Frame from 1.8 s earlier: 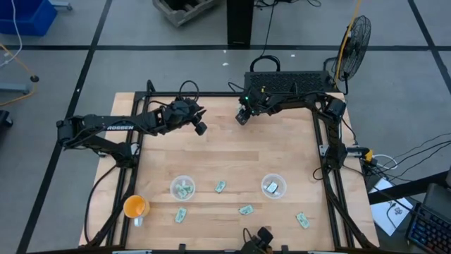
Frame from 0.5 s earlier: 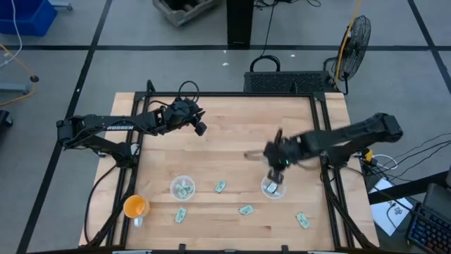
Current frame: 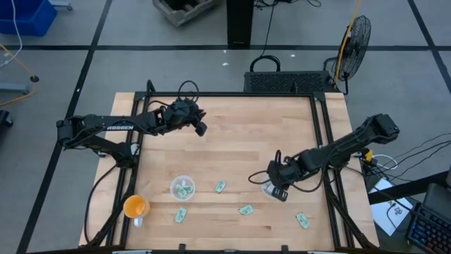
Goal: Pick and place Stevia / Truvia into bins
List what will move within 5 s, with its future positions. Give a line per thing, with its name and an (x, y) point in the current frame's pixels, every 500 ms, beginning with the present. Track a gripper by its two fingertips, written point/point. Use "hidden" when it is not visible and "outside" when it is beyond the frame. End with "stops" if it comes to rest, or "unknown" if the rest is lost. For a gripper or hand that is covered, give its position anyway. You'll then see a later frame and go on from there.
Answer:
green sweetener packet: (221, 186) (221, 186) (221, 186) (221, 186) (221, 186) (221, 186) (221, 185) (221, 184) hidden hidden (186, 185)
robot's left gripper: (204, 111)/(206, 113) (204, 111)/(206, 113) (216, 146)/(216, 149) (216, 178)/(217, 181) (219, 180)/(219, 187) (222, 180)/(221, 188) (220, 182)/(219, 186) (222, 182)/(222, 184) (218, 178)/(217, 180) (184, 182)/(184, 183) (183, 182)/(183, 183)
robot's right gripper: (276, 185)/(276, 184) (270, 186)/(271, 182) (249, 174)/(249, 169) (250, 174)/(250, 169) (247, 172)/(248, 167) (245, 171)/(245, 166) stops

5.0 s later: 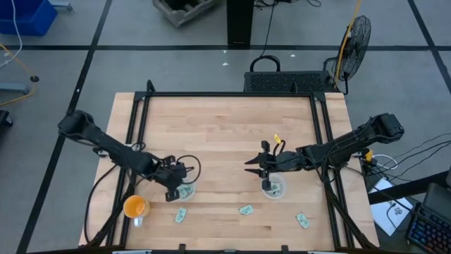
green sweetener packet: (302, 220) (302, 220) (302, 220) (302, 220) (302, 221) (302, 221) (302, 221) (299, 217) (294, 208) (289, 198) (288, 197)
robot's left gripper: (183, 182)/(183, 183) (184, 182)/(184, 187) (189, 181)/(190, 188) (204, 169)/(204, 177) (209, 161)/(210, 169) stops
robot's right gripper: (245, 169)/(245, 164) (245, 169)/(245, 164) (249, 183)/(248, 178) (290, 218)/(291, 214) (305, 220)/(308, 218) (305, 222)/(308, 221) (305, 217)/(306, 216) (302, 211)/(303, 211) (295, 205)/(295, 205) (289, 202)/(289, 202) (282, 204)/(282, 204)

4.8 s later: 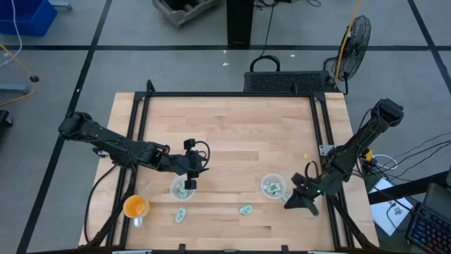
robot's right gripper: (285, 208)/(285, 208) (289, 212)/(289, 212) (289, 202)/(289, 202) (295, 198)/(295, 197) (291, 201)/(291, 195) (285, 205)/(286, 198) (286, 203)/(285, 196) (286, 201)/(286, 196) (280, 212)/(280, 211) (265, 214)/(265, 213) (265, 184)/(265, 183)

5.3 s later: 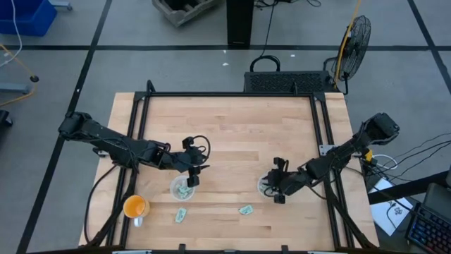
robot's left gripper: (209, 158)/(210, 165) (208, 165)/(209, 173) (192, 207)/(193, 214) (179, 216)/(183, 221) (181, 210)/(184, 215) (179, 210)/(183, 216) (179, 211)/(179, 211) (179, 209)/(182, 214) (179, 211)/(180, 211) (185, 220)/(185, 220) (181, 187)/(181, 187)
robot's right gripper: (262, 184)/(262, 180) (252, 187)/(252, 181) (248, 181)/(248, 175) (248, 181)/(247, 175) (246, 176)/(245, 170) stops

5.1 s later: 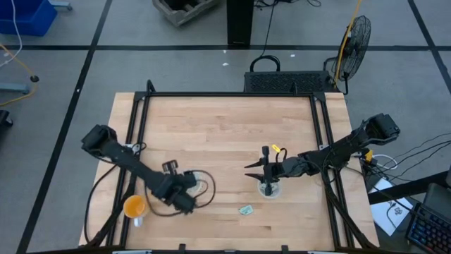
green sweetener packet: (246, 210) (246, 210) (246, 210) (246, 210) (246, 210) (246, 210) (246, 210) (246, 210) (246, 210) (255, 196) hidden
robot's left gripper: (182, 181)/(182, 181) (188, 174)/(188, 175) (190, 179)/(190, 180) (190, 176)/(191, 181) (189, 175)/(190, 180) (195, 162)/(196, 166) stops
robot's right gripper: (245, 173)/(245, 167) (245, 173)/(245, 167) (246, 173)/(245, 168) (246, 173)/(245, 168) (250, 193)/(248, 188) (247, 210)/(243, 201) (246, 216)/(242, 207) (247, 215)/(243, 207) (246, 215)/(243, 209) (248, 209)/(246, 204) (267, 189)/(267, 183)

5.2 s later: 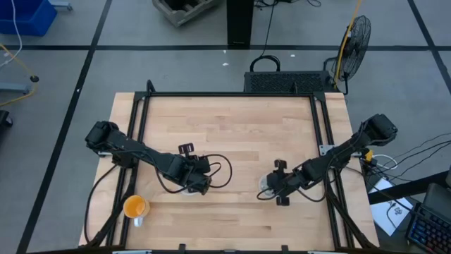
robot's left gripper: (197, 161)/(198, 165) (197, 161)/(198, 166) (176, 138)/(179, 141) (150, 125)/(153, 127) (173, 143)/(173, 146) (152, 126)/(152, 129) (156, 129)/(156, 133) (169, 154)/(168, 158) (173, 147)/(172, 151) (174, 143)/(174, 147) (175, 142)/(175, 147)
robot's right gripper: (269, 189)/(268, 183) (268, 197)/(267, 188) (281, 185)/(277, 176) (289, 183)/(285, 175) (304, 186)/(297, 178) (323, 177)/(315, 169) (324, 181)/(316, 173) (320, 186)/(311, 179) (319, 188)/(310, 180) (309, 185)/(302, 177) (303, 185)/(297, 177)

